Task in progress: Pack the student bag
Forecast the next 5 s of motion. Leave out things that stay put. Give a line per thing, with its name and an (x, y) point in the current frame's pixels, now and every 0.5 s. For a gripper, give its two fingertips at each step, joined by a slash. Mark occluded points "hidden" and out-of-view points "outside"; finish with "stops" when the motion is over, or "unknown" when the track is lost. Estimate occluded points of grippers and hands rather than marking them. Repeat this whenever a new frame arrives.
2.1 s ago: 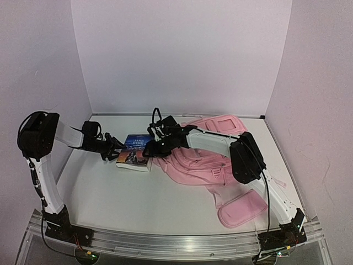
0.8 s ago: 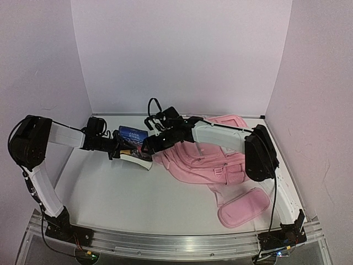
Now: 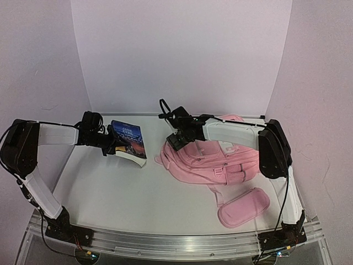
blue Jane Eyre book: (129, 143) (129, 144) (140, 130) (168, 131) (186, 141) (189, 145) (177, 158) (175, 160) (179, 148) (184, 137) (189, 130)
pink backpack: (210, 152) (213, 151) (213, 142) (211, 142) (209, 142) (207, 146) (207, 147) (207, 147) (204, 144) (202, 140) (200, 137)
left gripper: (131, 144)/(126, 151) (131, 145)/(126, 152) (141, 132)/(138, 139) (168, 132)/(164, 139) (184, 141)/(180, 148) (190, 139)/(184, 145) (180, 140)/(169, 150) (172, 149)/(165, 156) (176, 139)/(171, 146) (180, 129)/(176, 136) (185, 122)/(181, 130)
right gripper: (170, 145)/(176, 151) (181, 145)/(184, 149) (199, 111)/(201, 113) (199, 106)/(201, 107) (199, 105)/(200, 107) (199, 109)/(201, 111) (201, 110)/(202, 111) (201, 108)/(203, 110) (199, 104)/(201, 105) (197, 99)/(198, 101) (195, 96)/(197, 97)

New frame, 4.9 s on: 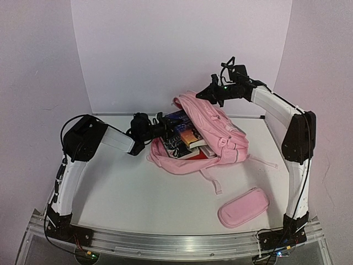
blue Jane Eyre book: (188, 129) (193, 135) (192, 139) (201, 136) (201, 138) hidden hidden hidden (222, 126) hidden hidden
pink backpack: (200, 137) (200, 137) (200, 138) (200, 138) (200, 139) (200, 142) (201, 146) (208, 142) (223, 128) (223, 118) (176, 144)
left gripper: (183, 121)/(180, 128) (190, 126)/(186, 135) (183, 133)/(176, 143) (190, 128)/(182, 139) (180, 134)/(169, 148) (165, 143)/(153, 155) (158, 149)/(147, 159) (172, 140)/(163, 148) (190, 122)/(189, 123) (189, 104)/(188, 105) (140, 147)/(139, 148)
right gripper: (195, 96)/(197, 97) (194, 96)/(195, 98) (193, 97)/(195, 99) (193, 98)/(195, 100) (193, 101)/(194, 103) (189, 110)/(190, 111) (184, 132)/(187, 134) (197, 124)/(198, 126) (220, 91)/(222, 93) (226, 77)/(227, 78) (156, 112)/(158, 114)

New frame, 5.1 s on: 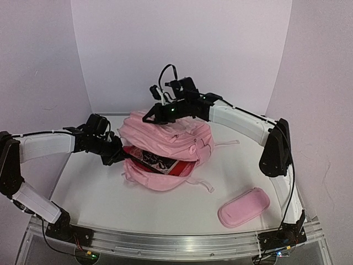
pink backpack: (167, 150) (174, 150) (175, 149) (174, 149) (186, 146) (193, 144) stops
left gripper: (130, 155)/(129, 157) (135, 162)/(133, 164) (142, 155)/(130, 165) (141, 145)/(132, 154) (166, 149)/(158, 155) (169, 148)/(162, 152) (155, 141)/(147, 144) (156, 146)/(150, 150) (158, 142)/(150, 148) (156, 147)/(148, 154) (154, 144)/(146, 153)
right gripper: (142, 119)/(144, 121) (145, 130)/(152, 132) (199, 110)/(211, 114) (196, 128)/(209, 132) (204, 124)/(217, 128) (209, 122)/(222, 124) (210, 129)/(222, 129) (212, 138)/(225, 137) (218, 139)/(231, 139) (210, 138)/(221, 141) (187, 156)/(200, 161)

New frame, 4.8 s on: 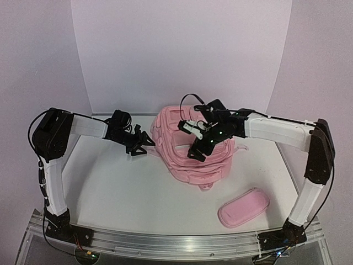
pink backpack: (194, 144) (194, 140) (198, 136) (199, 135) stops
left gripper: (155, 144)/(147, 152) (152, 145)/(143, 153) (150, 144)/(142, 152) (155, 140)/(149, 147) (160, 136)/(157, 141) (163, 141)/(161, 144) (166, 145)/(165, 146) (169, 136)/(167, 138) (171, 129)/(169, 131) stops
right gripper: (188, 156)/(202, 161) (184, 157)/(196, 162) (196, 127)/(200, 130) (197, 122)/(201, 125) (197, 120)/(201, 123) (197, 122)/(201, 125) stops

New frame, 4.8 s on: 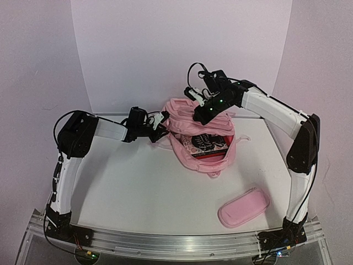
left gripper: (169, 131)/(168, 133) (170, 130)/(169, 132) (171, 130)/(169, 132) (172, 130)/(170, 132) (171, 131)/(170, 133) (170, 132)/(169, 134) (167, 135)/(166, 136) (163, 139)/(162, 141) (166, 141)/(164, 143) (169, 141)/(167, 144) (170, 139)/(168, 141)
right gripper: (200, 122)/(204, 125) (200, 122)/(204, 125) (200, 122)/(204, 125) (200, 122)/(204, 125) (200, 122)/(204, 125) (200, 122)/(204, 125) (196, 123)/(199, 126) (190, 125)/(193, 127) (187, 124)/(190, 125) stops

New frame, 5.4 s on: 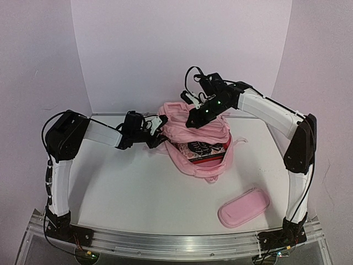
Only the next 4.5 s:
left gripper: (168, 137)/(166, 140) (167, 137)/(166, 139) (166, 136)/(165, 137) (167, 139)/(166, 141) (170, 145)/(169, 147) (171, 154)/(170, 156) (169, 156)/(168, 158) (175, 162)/(174, 164) (173, 165)/(172, 167) (177, 166)/(175, 168)
right gripper: (186, 126)/(189, 128) (186, 125)/(189, 127) (186, 125)/(189, 127) (187, 125)/(189, 127) (187, 126)/(190, 128) (196, 141)/(201, 142) (221, 145)/(235, 145) (215, 151)/(226, 154) (213, 152)/(225, 156) (213, 153)/(225, 157)

